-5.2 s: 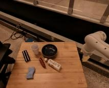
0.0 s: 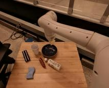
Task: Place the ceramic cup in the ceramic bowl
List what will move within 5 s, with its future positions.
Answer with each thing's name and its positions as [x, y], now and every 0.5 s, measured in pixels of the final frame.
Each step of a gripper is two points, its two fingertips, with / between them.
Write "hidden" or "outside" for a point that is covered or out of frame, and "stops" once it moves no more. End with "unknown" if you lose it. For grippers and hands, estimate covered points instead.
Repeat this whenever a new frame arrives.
robot's right gripper: [50, 46]/[49, 44] [48, 46]/[46, 43] [44, 49]/[39, 42] [43, 47]/[37, 41] [41, 47]/[35, 41] [41, 47]/[36, 42] [41, 48]/[36, 42] [40, 49]/[35, 43] [40, 49]/[35, 44] stops

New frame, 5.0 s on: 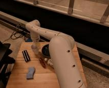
translucent plastic cup: [35, 49] [36, 49] [37, 48] [38, 48] [39, 47] [40, 46] [41, 46] [42, 45] [43, 45] [43, 44] [44, 43]
robot's right gripper: [39, 50]/[34, 44] [40, 51]/[35, 45] [40, 54]/[35, 48] [39, 52]/[37, 50] [38, 47]/[37, 46] [41, 45]/[40, 44] [45, 44]/[44, 43] [45, 44]/[45, 43] [46, 45]/[45, 44] [47, 46]/[46, 45] [47, 47]/[46, 45]

